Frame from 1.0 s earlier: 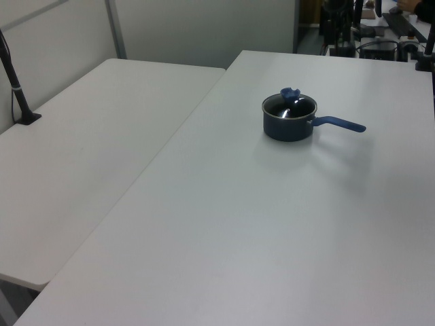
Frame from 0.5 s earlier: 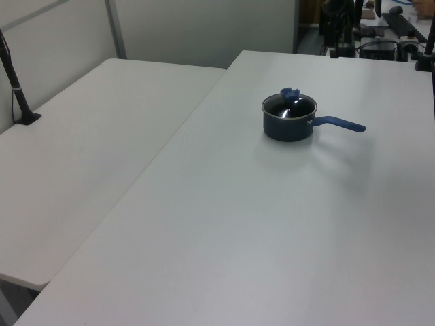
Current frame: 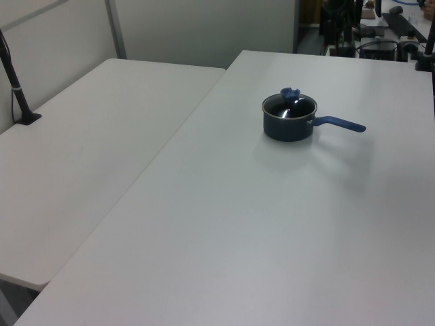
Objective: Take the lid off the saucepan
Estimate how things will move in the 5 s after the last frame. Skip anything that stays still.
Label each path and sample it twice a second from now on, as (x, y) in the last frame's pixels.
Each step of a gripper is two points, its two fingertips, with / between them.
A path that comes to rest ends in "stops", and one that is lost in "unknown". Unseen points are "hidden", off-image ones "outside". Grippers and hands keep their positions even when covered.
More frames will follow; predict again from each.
glass lid with blue knob: (290, 105) (290, 105) (290, 105) (290, 105) (290, 105) (290, 105) (290, 105) (289, 105) (289, 105) (289, 98) (287, 95)
gripper: (348, 42)/(335, 56) (337, 51)/(325, 65) (317, 60)/(306, 75) (299, 73)/(287, 87) (291, 83)/(279, 96) (290, 84)/(279, 97) (296, 89)/(287, 102) (296, 93)/(288, 104) (295, 94)/(289, 103) (296, 87)/(289, 96) (293, 80)/(287, 89)

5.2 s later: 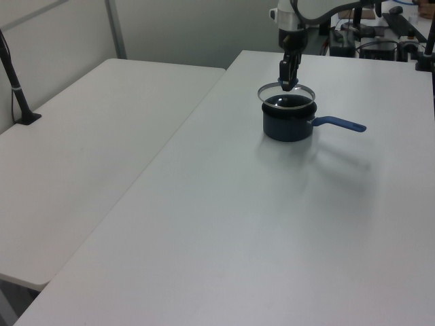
glass lid with blue knob: (286, 95) (290, 111) (303, 137) (314, 155) (317, 169) (317, 178) (316, 183) (314, 185) stops
gripper: (293, 82)/(287, 91) (292, 96)/(289, 105) (306, 123)/(306, 133) (318, 138)/(319, 150) (318, 154)/(319, 167) (317, 163)/(318, 176) (316, 166)/(317, 180) (318, 171)/(318, 185) (317, 169)/(318, 185) (310, 137)/(307, 156) (317, 90)/(309, 106)

